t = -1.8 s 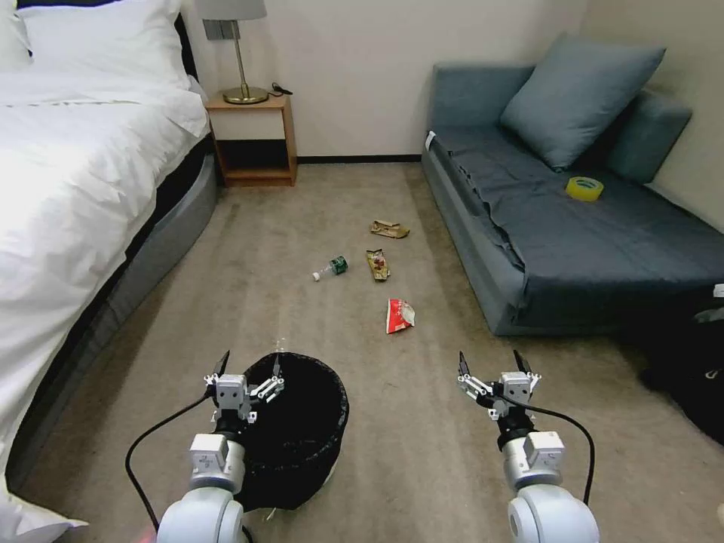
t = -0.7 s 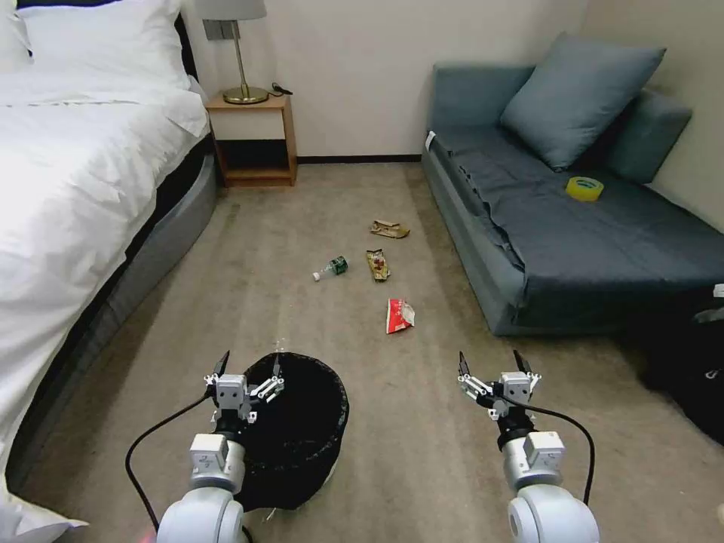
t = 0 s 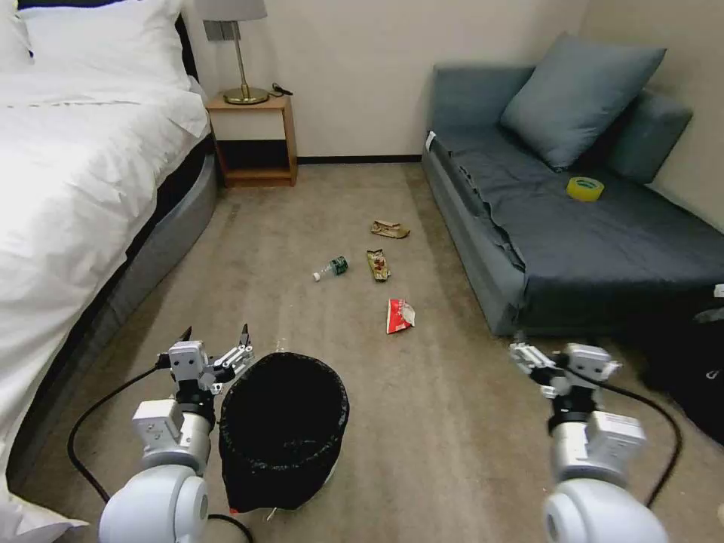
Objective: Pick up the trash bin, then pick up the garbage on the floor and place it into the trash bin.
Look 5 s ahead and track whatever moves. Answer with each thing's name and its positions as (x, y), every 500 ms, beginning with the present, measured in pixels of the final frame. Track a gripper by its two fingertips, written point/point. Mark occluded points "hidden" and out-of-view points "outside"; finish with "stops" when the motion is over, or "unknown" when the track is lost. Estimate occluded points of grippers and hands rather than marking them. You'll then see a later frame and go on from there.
black-lined trash bin: (284, 430) (284, 430) (284, 430) (284, 430) (284, 430) (280, 426) (270, 418) (260, 410) (241, 400) (236, 404) (236, 405)
red and white wrapper: (399, 316) (399, 316) (399, 316) (399, 316) (399, 316) (399, 316) (399, 316) (399, 316) (399, 316) (399, 316) (402, 334)
robot's left gripper: (189, 336)/(247, 331) (177, 349)/(237, 343) (178, 383)/(235, 373) (182, 399)/(236, 385) (203, 416)/(251, 402) (214, 424)/(248, 413) (233, 423)/(241, 420) (228, 415)/(230, 415) (178, 381)/(180, 381) (176, 389)/(177, 389) (177, 391)/(178, 390)
robot's right gripper: (595, 338)/(527, 326) (601, 337)/(532, 324) (603, 338)/(533, 325) (595, 337)/(526, 326) (590, 335)/(523, 324) (587, 334)/(521, 323) (589, 333)/(523, 323) (593, 334)/(527, 322) (585, 324)/(522, 310) (565, 320)/(503, 312) (563, 320)/(501, 314)

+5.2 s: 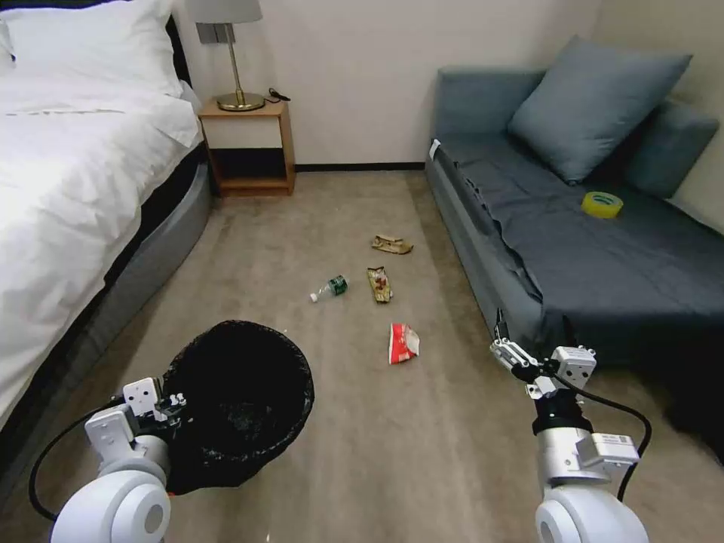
black-lined trash bin: (236, 405) (235, 406) (236, 405) (230, 400) (223, 396) (216, 401) (213, 403) (213, 405) (215, 406) (224, 408) (226, 410)
red and white wrapper: (403, 343) (408, 387) (413, 423) (413, 430) (414, 438) (414, 438) (414, 438) (415, 439) (417, 430) (358, 374) (271, 362)
gold printed snack wrapper: (380, 284) (382, 315) (384, 339) (384, 344) stops
plastic bottle with green label: (330, 288) (328, 320) (326, 346) (325, 351) (324, 356) (324, 356) (324, 356) (324, 356) (324, 356) hidden hidden
tan crumpled wrapper: (391, 244) (395, 268) (397, 286) (397, 290) stops
robot's left gripper: (176, 390)/(177, 389) (175, 391)/(177, 390) (177, 391)/(178, 391) (180, 385)/(182, 384) (165, 383)/(166, 382) (158, 391)/(159, 390) (154, 391)/(156, 390) (154, 392)/(155, 392) (156, 392)/(157, 392) (169, 396)/(170, 395) (169, 398)/(171, 397)
robot's right gripper: (563, 321)/(501, 315) (563, 321)/(500, 315) (557, 317)/(495, 314) (540, 323)/(482, 319) (449, 409)/(406, 402) (437, 436)/(397, 435) (443, 433)/(410, 433) (432, 434)/(417, 434) (424, 432)/(424, 432) (381, 354)/(381, 354) (246, 351)/(246, 352)

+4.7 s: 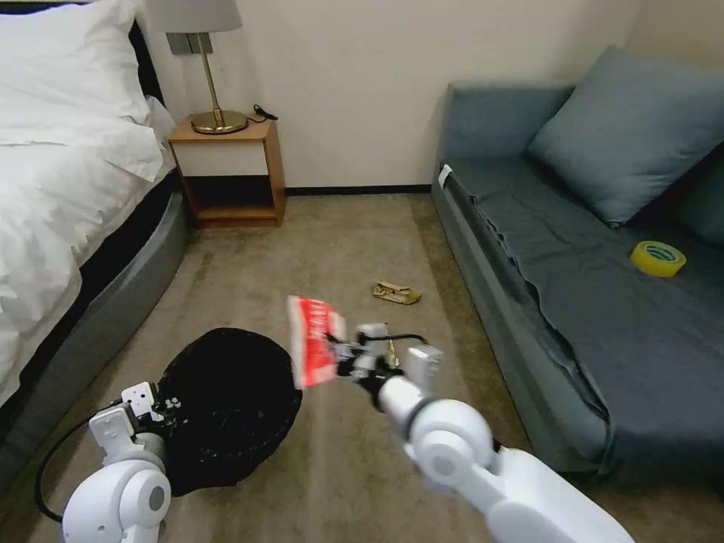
black-lined trash bin: (230, 410) (224, 410) (224, 411) (222, 410) (220, 409) (217, 408) (212, 405) (209, 405) (206, 408) (201, 414) (199, 417)
red and white wrapper: (318, 342) (240, 376) (233, 416) (235, 421) (234, 420) (232, 419) (226, 415) (224, 415) (221, 418) (218, 423) (215, 425)
gold printed snack wrapper: (384, 350) (384, 350) (384, 350) (383, 350) (383, 351) (384, 352) (386, 381) (387, 412) (388, 424) stops
plastic bottle with green label: hidden (324, 356) (324, 356) (323, 356) (323, 357) (324, 359) (321, 390) (318, 422) (317, 434) stops
tan crumpled wrapper: (397, 294) (397, 294) (397, 294) (397, 294) (398, 295) (398, 295) (399, 316) (402, 337) (403, 345) stops
robot's left gripper: (171, 397)/(172, 396) (166, 398)/(168, 398) (166, 399)/(167, 398) (162, 397)/(163, 397) (161, 396)/(162, 396) (158, 395)/(160, 395) (152, 393)/(153, 393) (149, 394)/(151, 393) (147, 397)/(149, 396) (142, 404)/(143, 404) (138, 410)/(140, 409)
robot's right gripper: (322, 336)/(322, 336) (240, 366)/(240, 366) (247, 371)/(226, 380) (418, 255)/(371, 267) (519, 302)/(455, 302) (501, 315)/(440, 318) (495, 313)/(435, 317) (491, 314)/(432, 319) (447, 337)/(400, 339) (415, 394)/(377, 401) (408, 402)/(373, 412)

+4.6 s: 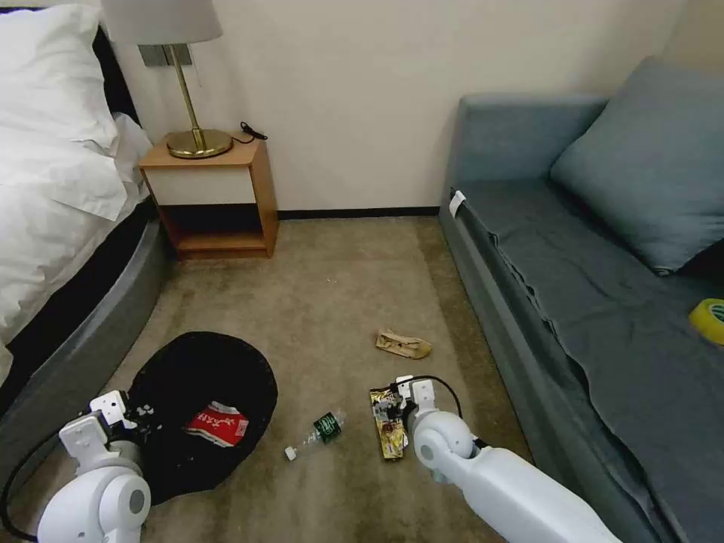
gold printed snack wrapper: (388, 424) (388, 423) (387, 423) (387, 421) (387, 418) (393, 416) (376, 406) (295, 383) (228, 375) (220, 412) (221, 430)
robot's right gripper: (414, 397)/(376, 404) (410, 405)/(374, 415) (412, 411)/(378, 422) (415, 411)/(382, 422) (409, 413)/(387, 421) (401, 408)/(398, 409) (398, 394)/(397, 394) (344, 317)/(344, 317) (229, 371)/(228, 371) (226, 382)/(220, 386) (269, 299)/(238, 321)

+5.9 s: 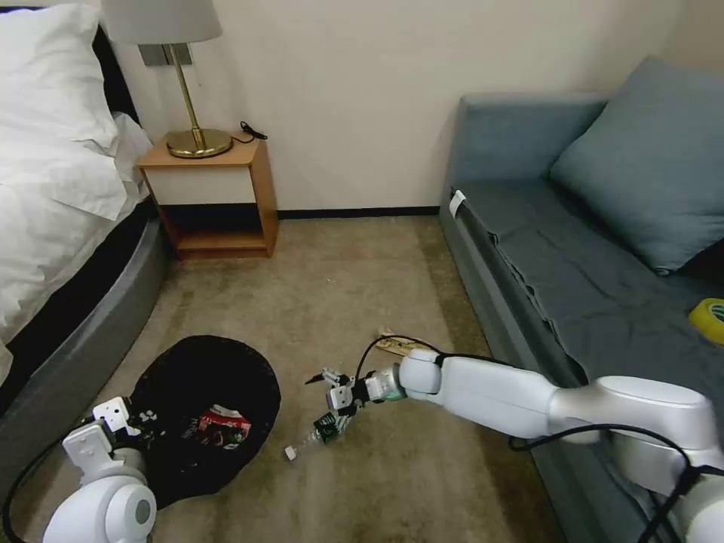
plastic bottle with green label: (317, 434) (317, 434) (317, 434) (317, 402) (317, 360) (318, 319) (271, 335) (213, 366) (211, 390) (238, 406) (238, 406)
robot's right gripper: (310, 383)/(320, 427) (324, 401)/(336, 440) (331, 408)/(343, 446) (331, 412)/(339, 440) (330, 418)/(332, 427) (339, 342)/(339, 348) (262, 325)/(259, 334) (216, 380)/(214, 390) (225, 363)/(214, 402) (247, 282)/(218, 330) (388, 209)/(339, 229)

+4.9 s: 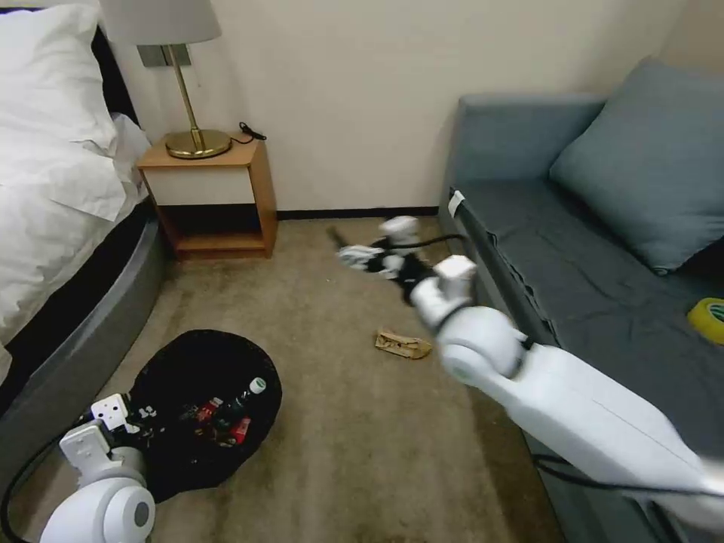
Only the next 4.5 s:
tan crumpled wrapper: (403, 345) (403, 345) (403, 345) (406, 364) (410, 390) (413, 405) (413, 405) (413, 405) (413, 406) (414, 398)
robot's right gripper: (367, 213)/(320, 236) (507, 260)/(448, 264) (497, 314)/(436, 314) (488, 310)/(430, 313) (482, 310)/(425, 314) (460, 285)/(410, 298) (413, 307)/(386, 335) (419, 344)/(407, 378) (425, 368)/(417, 402) (422, 360)/(413, 391)

